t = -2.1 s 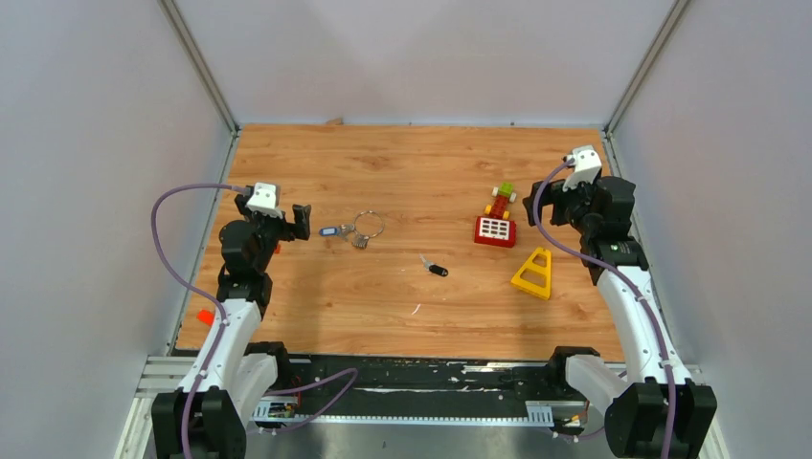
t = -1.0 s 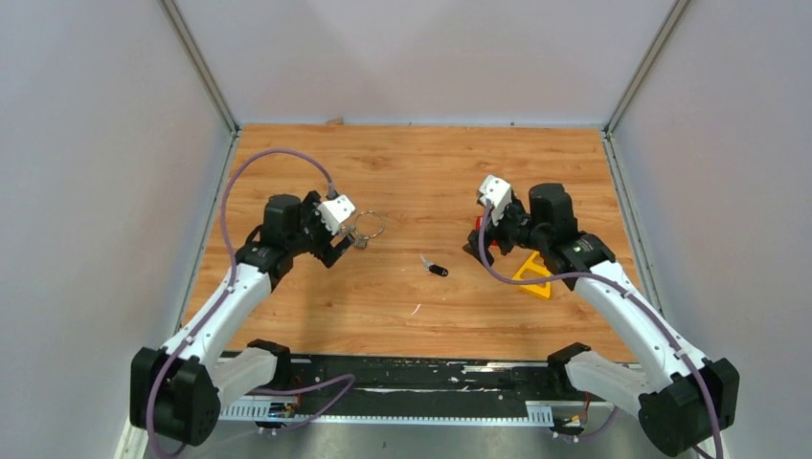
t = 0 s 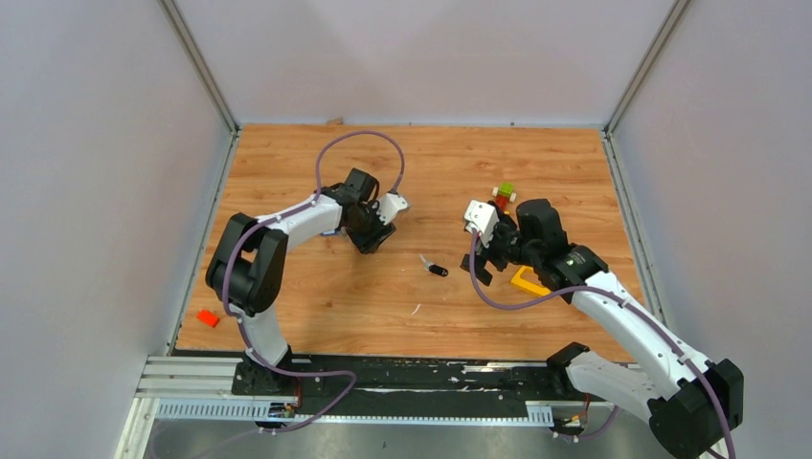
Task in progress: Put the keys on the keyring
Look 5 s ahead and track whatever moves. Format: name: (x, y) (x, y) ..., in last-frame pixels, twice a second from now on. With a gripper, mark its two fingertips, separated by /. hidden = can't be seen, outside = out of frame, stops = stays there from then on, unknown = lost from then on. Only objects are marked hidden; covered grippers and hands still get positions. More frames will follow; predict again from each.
robot's left gripper: (365, 237)/(374, 251) (365, 247)/(371, 254) (378, 246)/(386, 256) (375, 238)/(383, 256) (384, 223)/(376, 241) (384, 245)/(381, 248) (360, 264)/(353, 275) (350, 229)/(351, 244) stops

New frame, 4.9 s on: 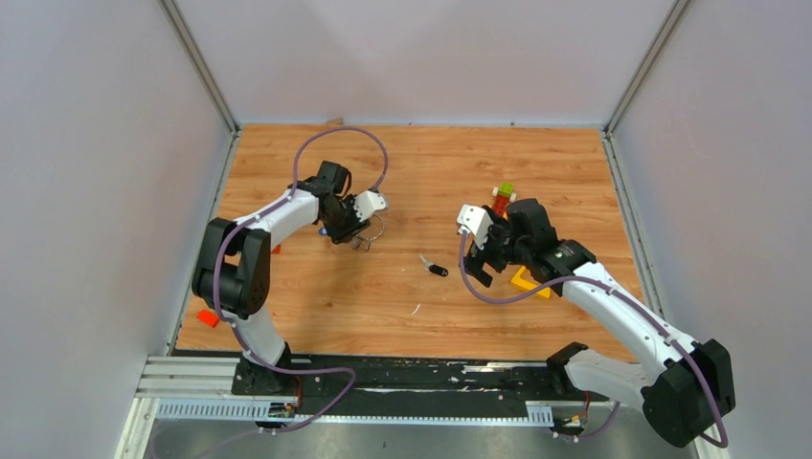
robot's left gripper: (344, 230)/(349, 241) (345, 237)/(347, 243) (350, 240)/(350, 240) (351, 238)/(351, 238) (357, 240)/(359, 244) (352, 240)/(357, 248) (351, 240)/(356, 247) (353, 240)/(355, 243) (353, 242)/(355, 245) stops

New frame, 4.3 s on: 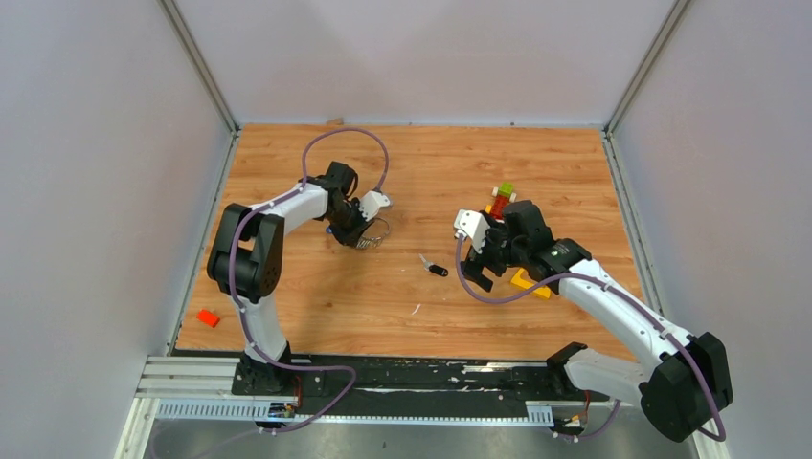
metal keyring with keys and blue tag: (364, 232) (367, 237) (370, 242) (379, 246) (405, 244) (406, 247) (406, 249) (405, 250) (408, 251) (409, 247) (411, 245)
robot's left gripper: (354, 244)/(355, 246) (357, 244)/(357, 244) (355, 240)/(355, 240) (370, 239)/(370, 239) (399, 239)/(399, 239) (404, 238)/(404, 238) (402, 240)/(402, 240) (403, 238)/(403, 238) (401, 242)/(401, 242) (401, 241)/(401, 241) (395, 232)/(400, 245)
robot's right gripper: (465, 277)/(478, 243) (465, 277)/(478, 243) (463, 277)/(476, 243) (445, 255)/(457, 219) (423, 250)/(431, 221) (413, 247)/(420, 223) (407, 237)/(412, 223) (405, 237)/(407, 228) (405, 230)/(406, 228) (405, 228)/(406, 227) (408, 223)/(409, 221)

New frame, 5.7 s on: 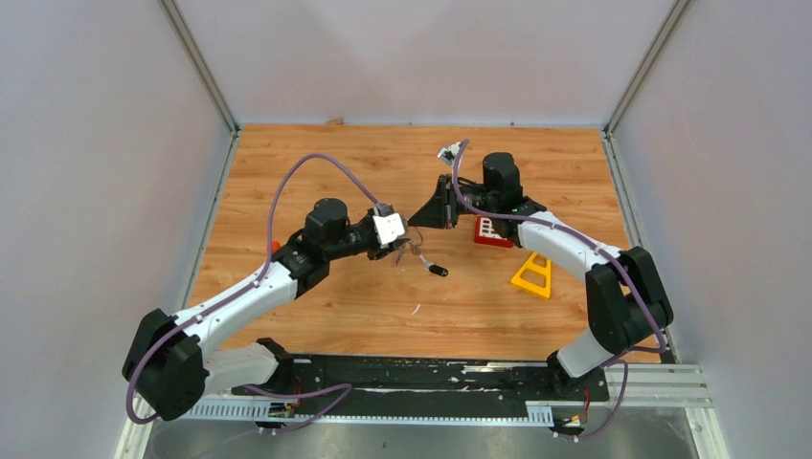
metal keyring with keys and blue tag: (411, 245) (411, 245) (412, 243) (412, 242) (411, 241) (412, 234) (416, 227) (419, 226) (422, 218) (424, 212) (424, 210)
robot's left gripper: (404, 222)/(409, 239) (407, 225)/(410, 235) (406, 233)/(406, 233) (407, 232)/(407, 232) (401, 234)/(401, 234) (403, 231)/(403, 231) (410, 226)/(410, 226) (401, 208)/(407, 217) (396, 219)/(405, 240) (407, 222)/(411, 239) (413, 233)/(414, 249)
robot's right gripper: (410, 219)/(410, 219) (410, 219)/(410, 218) (411, 220)/(412, 219) (414, 222)/(417, 216) (417, 224)/(424, 212) (418, 234)/(423, 217) (417, 234)/(419, 225) (421, 220)/(422, 219) (424, 212)/(425, 211) (427, 208)/(428, 208) (428, 206)/(429, 205)

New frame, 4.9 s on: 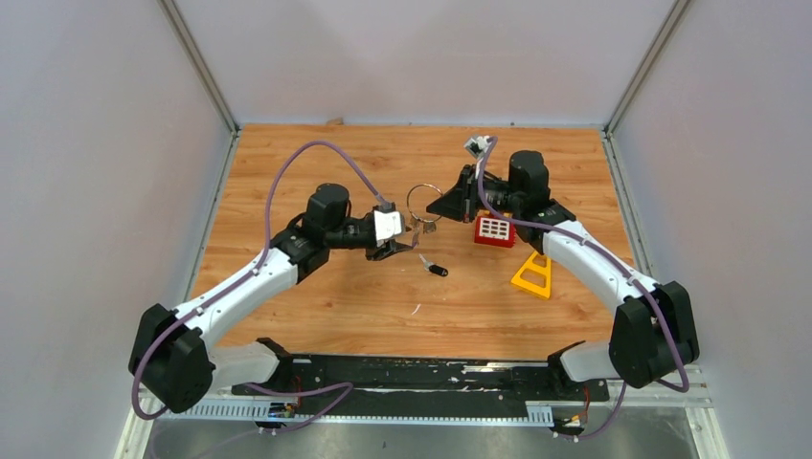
robot's left gripper: (411, 231)/(412, 247) (420, 235)/(421, 250) (424, 225)/(427, 242) (427, 230)/(428, 234) (428, 222)/(430, 233) (431, 222)/(433, 229) (432, 226)/(432, 226) (429, 229)/(429, 229) (428, 224)/(428, 224) (425, 224)/(425, 224) (412, 221)/(412, 221)
robot's right gripper: (428, 206)/(429, 205) (428, 205)/(429, 204) (428, 204)/(429, 204) (429, 204)/(430, 203) (432, 203)/(432, 202) (432, 202)/(433, 201) (434, 201)/(435, 200) (436, 202)/(436, 202) (439, 198)/(440, 198) (441, 200)/(443, 199) (441, 199)/(453, 194)

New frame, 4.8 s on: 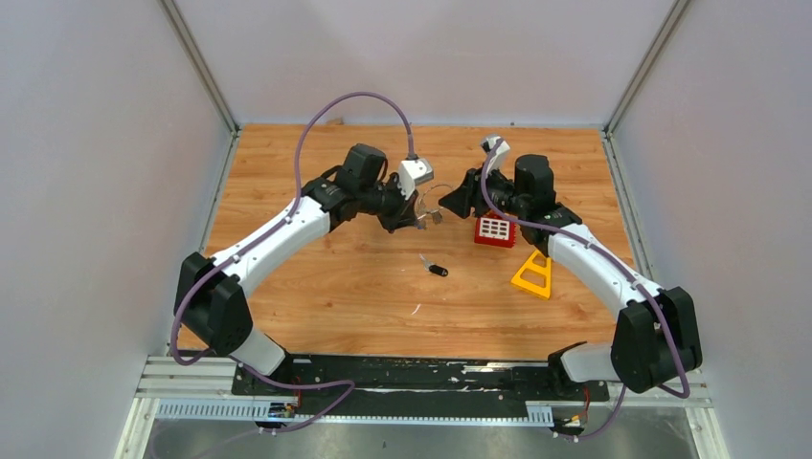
metal keyring with keys and blue tag: (433, 205) (423, 221) (413, 237) (417, 243) (421, 245) (428, 237) (428, 231) (428, 232) (428, 233) (429, 232) (426, 226)
robot's left gripper: (417, 222)/(417, 222) (403, 221)/(403, 221) (398, 225)/(398, 225) (405, 234)/(405, 234) (411, 235)/(411, 235) (413, 232)/(413, 232) (413, 227)/(413, 227) (416, 221)/(416, 221) (418, 216)/(418, 216) stops
robot's right gripper: (441, 199)/(451, 195) (441, 202)/(455, 194) (434, 217)/(439, 203) (435, 232)/(436, 214) (422, 239)/(424, 221) (423, 228)/(426, 218) (425, 220)/(425, 218) (425, 216)/(427, 215) (427, 215)/(428, 214) (427, 215)/(428, 214) (422, 227)/(431, 210)

